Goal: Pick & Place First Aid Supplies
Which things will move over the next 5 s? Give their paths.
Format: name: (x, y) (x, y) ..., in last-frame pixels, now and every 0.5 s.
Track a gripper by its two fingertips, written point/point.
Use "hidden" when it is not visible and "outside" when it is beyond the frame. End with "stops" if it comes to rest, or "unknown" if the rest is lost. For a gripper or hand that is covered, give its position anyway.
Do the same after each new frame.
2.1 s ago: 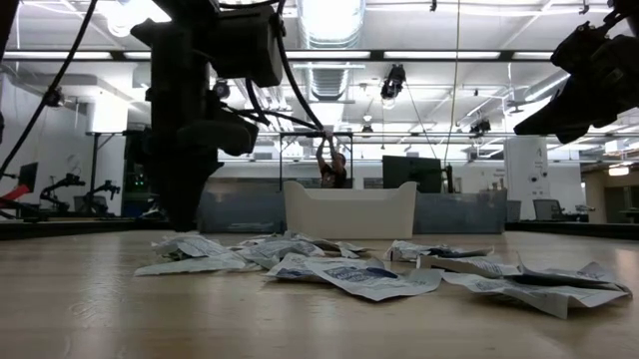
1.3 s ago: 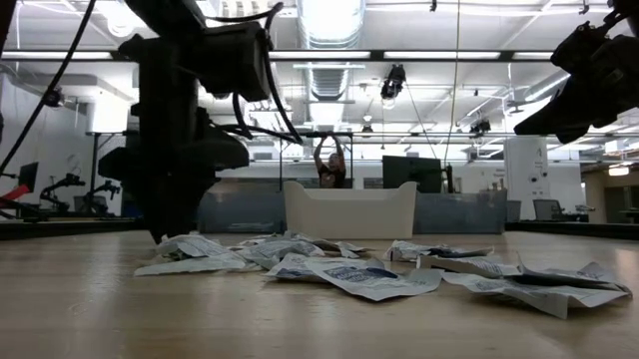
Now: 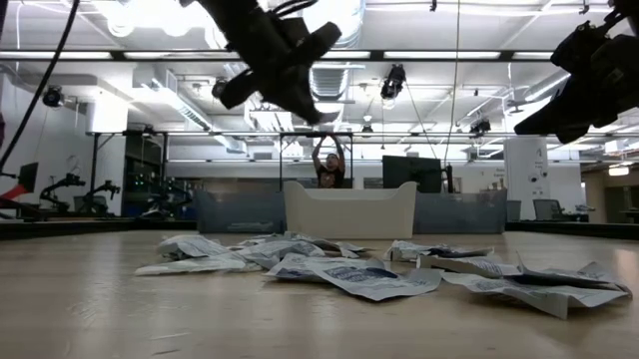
small white first aid packet: (323, 119) (337, 163) (351, 206) hidden hidden hidden hidden hidden hidden hidden hidden
white printed first aid packet: (201, 249) (201, 249) (201, 249) (201, 249) (201, 249) (201, 249) (201, 249) (201, 249) (203, 252) (209, 252) (222, 249)
crumpled white printed packet: (280, 252) (280, 252) (280, 252) (280, 252) (280, 252) (280, 252) (280, 252) (280, 252) (283, 252) (286, 252) (298, 251)
robot's left gripper: (318, 115)/(318, 115) (351, 147)/(351, 147) (352, 192)/(355, 191) (370, 153)/(382, 143) (309, 155)/(326, 144) (221, 207)/(246, 200) (195, 231)/(220, 225) (193, 233)/(218, 228) (197, 246)/(222, 241) (207, 247)/(225, 243) (231, 242)/(232, 242)

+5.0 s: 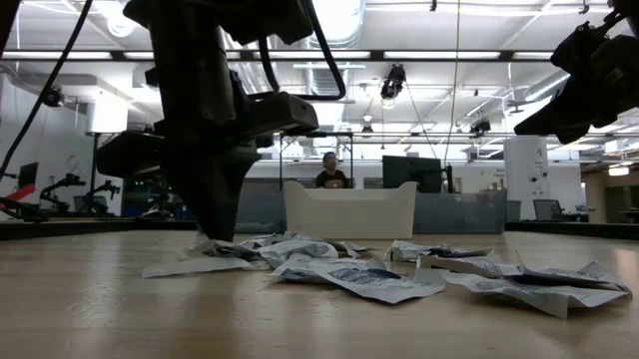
white printed first aid packet: (222, 249) (237, 217) (280, 161) (324, 112) (323, 144) (335, 179) hidden hidden hidden hidden hidden
crumpled white printed packet: (298, 251) (298, 246) (310, 246) (305, 250) stops
robot's left gripper: (231, 242)/(232, 242) (248, 197)/(248, 197) (284, 142)/(284, 142) (322, 97)/(322, 97) (325, 134)/(325, 134) (334, 176)/(334, 176) (338, 182)/(338, 182) (354, 168)/(366, 159) (344, 166)/(357, 155) (283, 199)/(295, 194) (257, 229)/(272, 224)

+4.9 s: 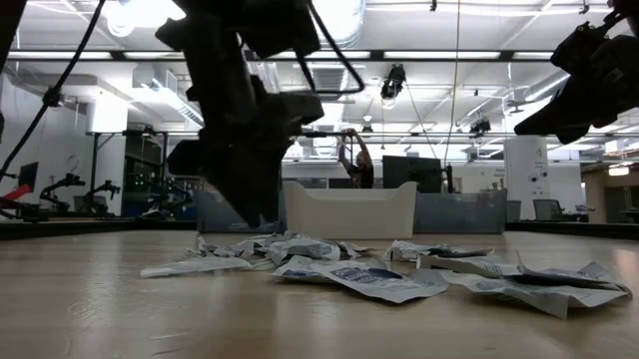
thin white first aid packet: (280, 242) (280, 242) (280, 242) (287, 244) (297, 242) (333, 202) (353, 142) (342, 168) hidden hidden hidden
robot's left gripper: (265, 220)/(279, 215) (268, 229)/(284, 222) (258, 238)/(274, 232) (269, 261)/(278, 257) (291, 251)/(291, 251) (319, 208)/(319, 208) (361, 116)/(361, 116) (336, 159)/(336, 159) (332, 198)/(332, 198) (338, 178)/(343, 178) (335, 165)/(340, 158)

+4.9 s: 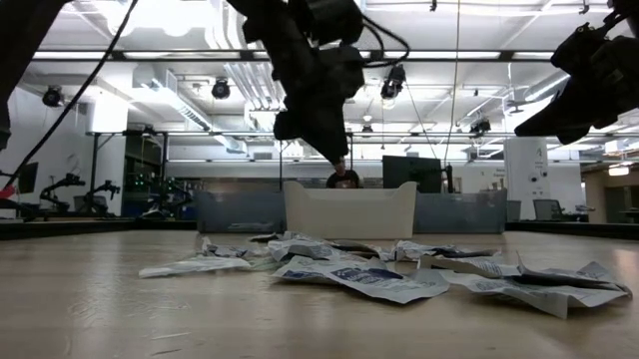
small blue and white packet: (225, 251) (225, 251) (225, 251) (225, 251) (222, 247) (253, 205) (284, 163) (335, 122) (352, 151) (346, 191) hidden
long white bandage packet: (195, 266) (195, 266) (195, 266) (195, 266) (195, 266) (208, 266) (222, 265) (228, 265) stops
crumpled white printed packet: (304, 251) (304, 251) (304, 251) (304, 251) (304, 251) (314, 252) (324, 253) stops
robot's left gripper: (340, 159)/(347, 153) (248, 212)/(255, 206) (236, 236)/(241, 232) (251, 247)/(257, 244) (241, 259)/(244, 258) (280, 222)/(280, 222) (287, 172)/(287, 172) (370, 70)/(370, 70) (348, 135)/(348, 135) (343, 177)/(343, 177) (344, 182)/(348, 181)

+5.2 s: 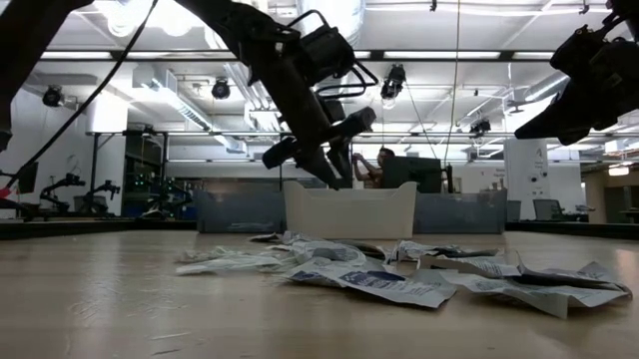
white packet with blue oval: (391, 285) (391, 285) (391, 285) (391, 285) (391, 285) (398, 286) (425, 253) (364, 184) (343, 177) (337, 186) (332, 194)
large white gauze packet: (539, 293) (539, 293) (539, 293) (539, 293) (539, 293) (539, 293) (563, 281) (579, 294) stops
robot's left gripper: (341, 182)/(352, 178) (381, 159)/(393, 146) (390, 134)/(391, 121) (436, 160)/(443, 146) (417, 233)/(420, 227) (400, 290)/(403, 291) (416, 257)/(416, 257) (343, 211)/(343, 211) (394, 86)/(394, 86) (343, 148)/(343, 148) (328, 189)/(328, 189)

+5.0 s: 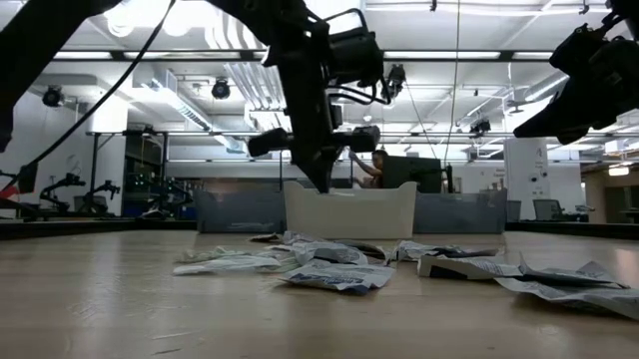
blue and white antiseptic packet: (338, 276) (338, 276) (338, 276) (338, 276) (338, 276) (337, 276) (331, 276) (331, 276) (298, 292) (273, 301) (265, 303)
crumpled white printed packet: (329, 253) (329, 253) (329, 253) (329, 253) (329, 253) (329, 253) (330, 254) (339, 257) (348, 263) stops
robot's left gripper: (328, 189)/(328, 189) (329, 191)/(331, 191) (344, 159)/(359, 155) (357, 115)/(373, 98) (371, 123)/(407, 91) (336, 230)/(377, 210) (292, 281)/(324, 273) outside outside (237, 240)/(237, 240) (278, 187)/(278, 186)

